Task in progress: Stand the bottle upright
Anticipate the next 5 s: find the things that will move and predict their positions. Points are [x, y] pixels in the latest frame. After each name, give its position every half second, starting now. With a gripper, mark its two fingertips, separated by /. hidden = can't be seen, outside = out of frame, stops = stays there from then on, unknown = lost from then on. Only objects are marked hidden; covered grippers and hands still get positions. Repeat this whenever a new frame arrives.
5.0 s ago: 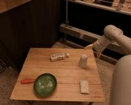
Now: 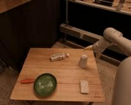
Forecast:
robot's right gripper: [84, 51]/[95, 60] [84, 51]/[95, 60] [84, 52]/[95, 60] [84, 52]/[95, 60] [84, 52]/[95, 60] [84, 52]/[94, 60] [80, 49]/[91, 55] [74, 46]/[84, 47] [73, 47]/[83, 47] [71, 47]/[81, 47] [75, 49]/[82, 43]

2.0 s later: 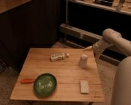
robot's right gripper: [84, 52]/[95, 60] [84, 52]/[94, 60] [80, 49]/[91, 55] [74, 46]/[84, 47] [73, 47]/[83, 47] [71, 47]/[81, 47] [75, 49]/[82, 43] [75, 48]/[81, 40] [75, 49]/[81, 42] [72, 51]/[74, 41] [72, 51]/[72, 40]

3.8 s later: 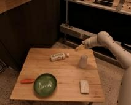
robot's right gripper: [75, 49]/[81, 42] [73, 51]/[77, 41] [71, 51]/[72, 40] [71, 52]/[72, 42] [71, 52]/[71, 45] [71, 51]/[71, 50] [70, 51]/[70, 47] [69, 54]/[67, 45] [70, 55]/[69, 46] [70, 56]/[69, 47] [70, 57]/[69, 48]

